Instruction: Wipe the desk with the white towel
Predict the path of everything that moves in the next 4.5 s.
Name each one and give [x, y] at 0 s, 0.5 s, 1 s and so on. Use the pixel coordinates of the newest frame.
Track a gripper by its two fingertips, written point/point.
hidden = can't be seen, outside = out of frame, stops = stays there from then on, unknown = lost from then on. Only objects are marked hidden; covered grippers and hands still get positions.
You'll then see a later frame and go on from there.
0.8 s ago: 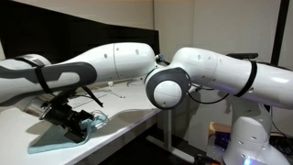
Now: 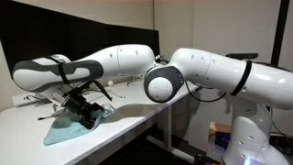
light blue towel: [76, 125] [78, 121] [79, 119] [77, 117] [76, 116] [74, 117] [73, 117] [76, 117] stops
gripper: [105, 122]/[105, 123] [107, 119]/[107, 120] [106, 117]/[106, 118] [103, 116]/[103, 117] [104, 112]/[100, 118] [105, 108]/[96, 120] [101, 106]/[91, 119] [98, 97]/[88, 110] [96, 91]/[86, 103] [96, 85]/[85, 97]

